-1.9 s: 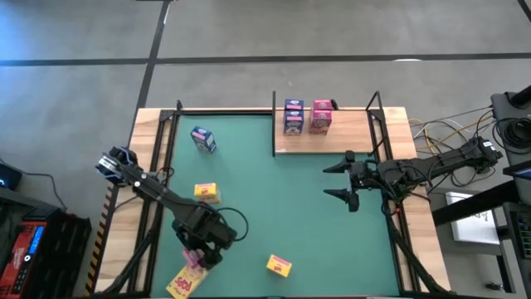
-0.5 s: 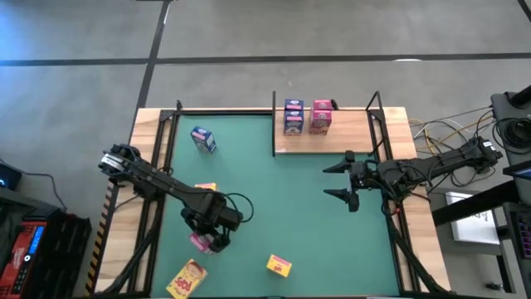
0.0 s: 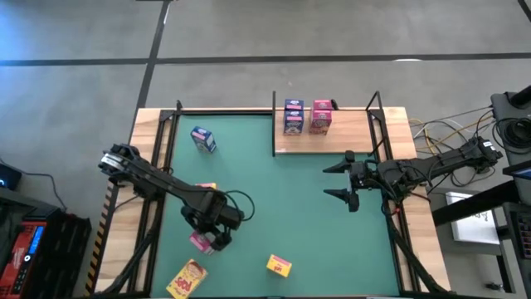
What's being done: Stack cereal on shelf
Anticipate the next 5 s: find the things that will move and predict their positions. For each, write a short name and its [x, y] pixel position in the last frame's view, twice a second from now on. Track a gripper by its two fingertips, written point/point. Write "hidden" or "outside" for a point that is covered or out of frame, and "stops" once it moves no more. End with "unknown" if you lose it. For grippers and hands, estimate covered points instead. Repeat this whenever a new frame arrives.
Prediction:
pink cereal box: [202, 243] [203, 242] [203, 242] [203, 242] [203, 242] [203, 242] [203, 242] [204, 242] [213, 238] [237, 213] [259, 185]
robot's left gripper: [198, 230]/[213, 246] [198, 226]/[215, 241] [200, 218]/[220, 231] [196, 221]/[221, 223] [201, 236]/[223, 222] [194, 249]/[213, 231] [193, 245]/[211, 229] [201, 238]/[214, 228] [216, 232]/[224, 226] [241, 209]/[248, 205] [249, 185]/[256, 182]

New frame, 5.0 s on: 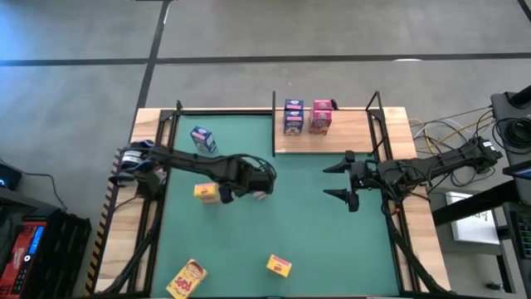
pink cereal box: [259, 185] [267, 179] [272, 174] [275, 171] [278, 172] [281, 173] stops
robot's left gripper: [249, 185]/[256, 182] [262, 178]/[270, 175] [266, 169]/[274, 169] [268, 166]/[275, 166] [271, 167]/[279, 167] [269, 169]/[283, 169] [268, 167]/[285, 170] [248, 167]/[264, 174] [230, 171]/[246, 178] [233, 176]/[243, 181] [240, 167]/[243, 184]

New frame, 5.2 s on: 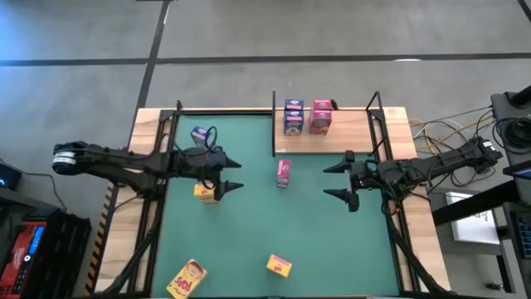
robot's left gripper: [241, 167]/[243, 184] [243, 165]/[243, 184] [241, 168]/[240, 186] [241, 165]/[240, 185] [241, 165]/[239, 184] [241, 168]/[238, 186] [241, 175]/[235, 194] [234, 180]/[225, 200] [219, 175]/[212, 194] [220, 177]/[213, 195] [223, 179]/[217, 196]
robot's right gripper: [323, 190]/[323, 172] [323, 190]/[323, 172] [324, 188]/[323, 170] [324, 186]/[323, 167] [316, 170]/[321, 157] [316, 159]/[327, 155] [298, 160]/[310, 153] [288, 164]/[303, 151] [289, 161]/[303, 147] [287, 158]/[301, 143] [287, 157]/[301, 143]

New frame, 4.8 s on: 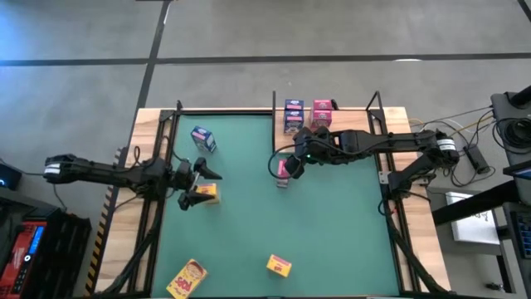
robot's left gripper: [222, 178]/[215, 196] [224, 181]/[218, 198] [226, 183]/[221, 199] [226, 186]/[220, 202] stops
robot's right gripper: [287, 158]/[301, 143] [285, 157]/[299, 143] [283, 156]/[298, 143] [282, 158]/[295, 145] [277, 158]/[291, 144] [275, 165]/[286, 149] [282, 172]/[289, 154] stops

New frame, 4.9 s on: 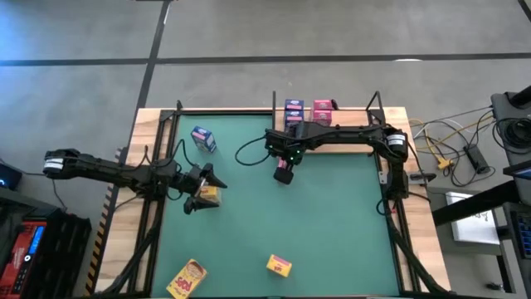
pink cereal box: [283, 168] [283, 167] [287, 166] [294, 164] [311, 157] [320, 146] [321, 143] [321, 141] stops
robot's right gripper: [282, 175]/[290, 158] [281, 173]/[289, 159] [275, 167]/[288, 158] [287, 165]/[303, 160] [303, 156]/[320, 153] [315, 143]/[332, 141] [315, 138]/[333, 137] [314, 136]/[331, 137] [313, 136]/[332, 135] [314, 134]/[333, 133] [315, 130]/[333, 129]

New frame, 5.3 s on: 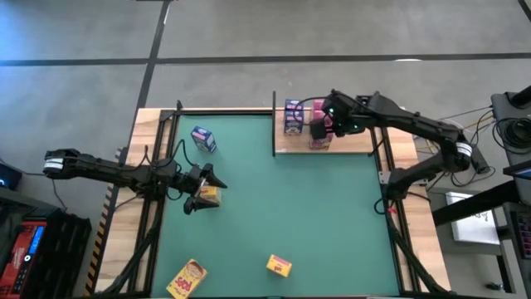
robot's left gripper: [227, 188]/[220, 204] [227, 188]/[220, 204] [227, 188]/[220, 204] [227, 188]/[220, 204] [227, 188]/[220, 204] [227, 188]/[220, 204] [227, 188]/[220, 204] [227, 188]/[220, 204] [225, 195]/[213, 213] [227, 177]/[221, 195] [226, 164]/[234, 174]
robot's right gripper: [315, 133]/[333, 130] [313, 148]/[329, 140] [311, 168]/[321, 155] [315, 181]/[319, 167] [319, 183]/[320, 167] [320, 187]/[321, 171] stops

